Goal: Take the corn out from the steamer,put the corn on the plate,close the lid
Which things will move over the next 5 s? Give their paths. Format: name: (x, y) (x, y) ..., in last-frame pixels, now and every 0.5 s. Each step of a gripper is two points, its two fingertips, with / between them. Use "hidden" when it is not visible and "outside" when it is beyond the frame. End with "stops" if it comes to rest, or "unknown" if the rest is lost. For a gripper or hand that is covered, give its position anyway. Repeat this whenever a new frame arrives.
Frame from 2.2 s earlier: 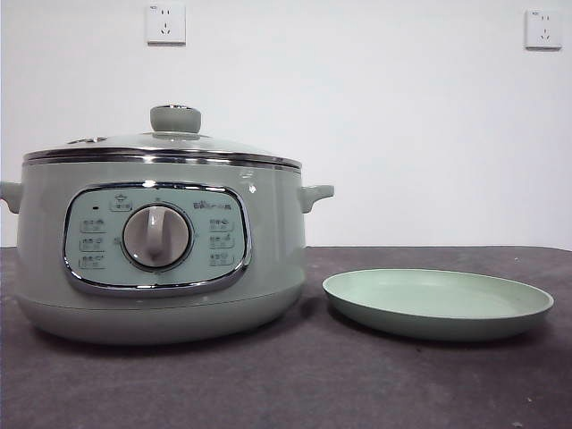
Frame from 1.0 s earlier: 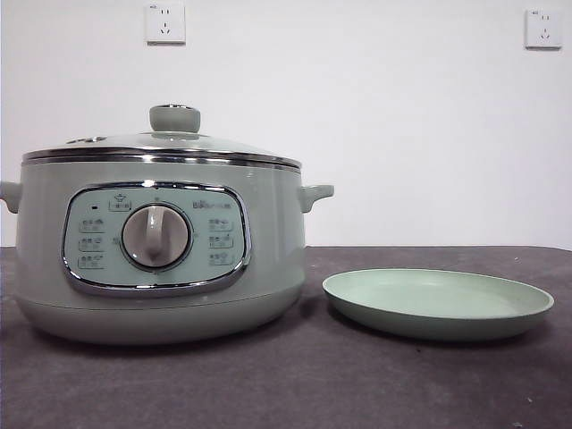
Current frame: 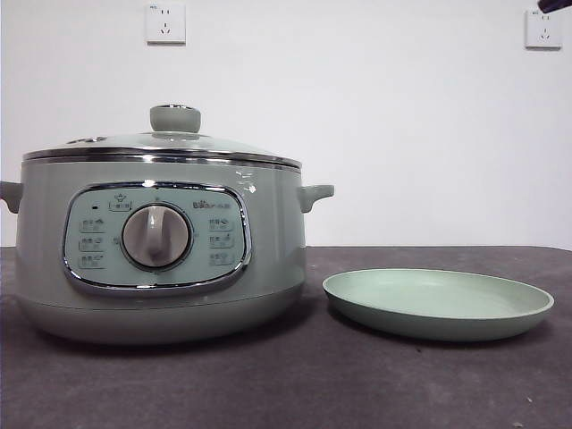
glass lid with knob: (163, 140) (163, 140) (163, 140) (163, 140) (163, 140) (140, 101) hidden hidden hidden hidden hidden
left gripper: outside outside (64, 49)/(116, 4) (138, 107)/(196, 84) (163, 133)/(214, 122) (144, 84)/(185, 78) outside outside outside outside outside
right gripper: (518, 0)/(541, 9) (514, 8)/(540, 42) (570, 13)/(554, 63) (570, 13)/(554, 63) (570, 13)/(554, 63) (479, 15)/(510, 81) (308, 54)/(373, 108) (190, 124)/(261, 153) (157, 206)/(223, 216) (160, 236)/(211, 239) (172, 237)/(200, 233)

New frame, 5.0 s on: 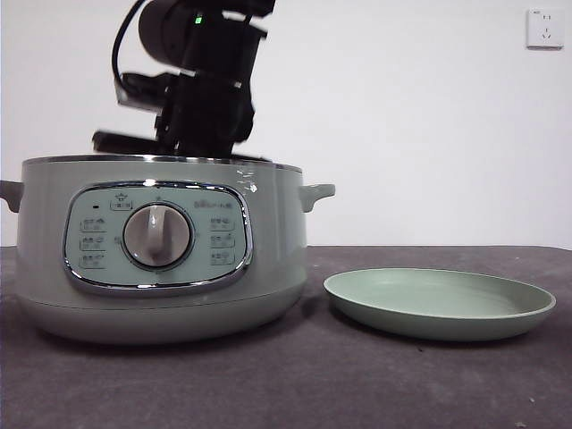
glass lid with knob: hidden hidden (118, 1) hidden (95, 2) (94, 2) (94, 4) (105, 24) (133, 86) (156, 135) (163, 138)
yellow corn cob: hidden (259, 105) (353, 63) (404, 106) (429, 203) (439, 264) (449, 288) stops
left gripper: outside outside outside outside outside outside outside outside (133, 68)/(175, 60) (160, 125)/(201, 120) (166, 131)/(207, 125)
right gripper: (170, 241)/(197, 238) (236, 122)/(269, 113) (332, 78)/(364, 64) (382, 122)/(413, 107) (405, 215)/(436, 201) (414, 275)/(445, 261) (420, 298)/(458, 287) (409, 283)/(478, 278) (419, 202)/(488, 209) (432, 115)/(502, 130) (440, 107)/(510, 120)

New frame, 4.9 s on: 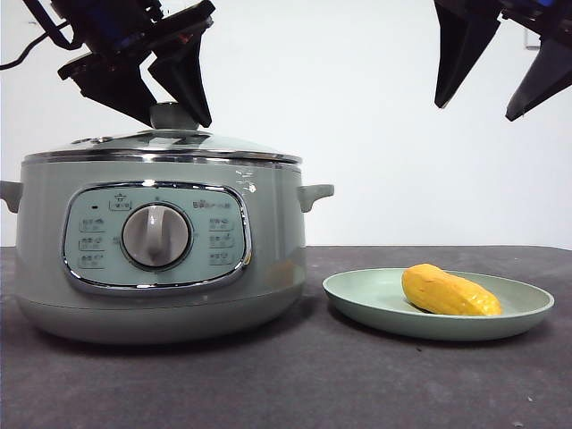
left gripper: (166, 131)/(207, 125) (164, 131)/(209, 125) (144, 93)/(195, 79) (117, 25)/(166, 4) outside (42, 72)/(58, 0) (42, 73)/(58, 0) outside outside outside outside
right gripper: (441, 107)/(510, 120) (440, 107)/(509, 120) (447, 82)/(514, 96) (470, 25)/(526, 46) (507, 0)/(539, 34) (556, 0)/(556, 49) (570, 0)/(563, 54) stops

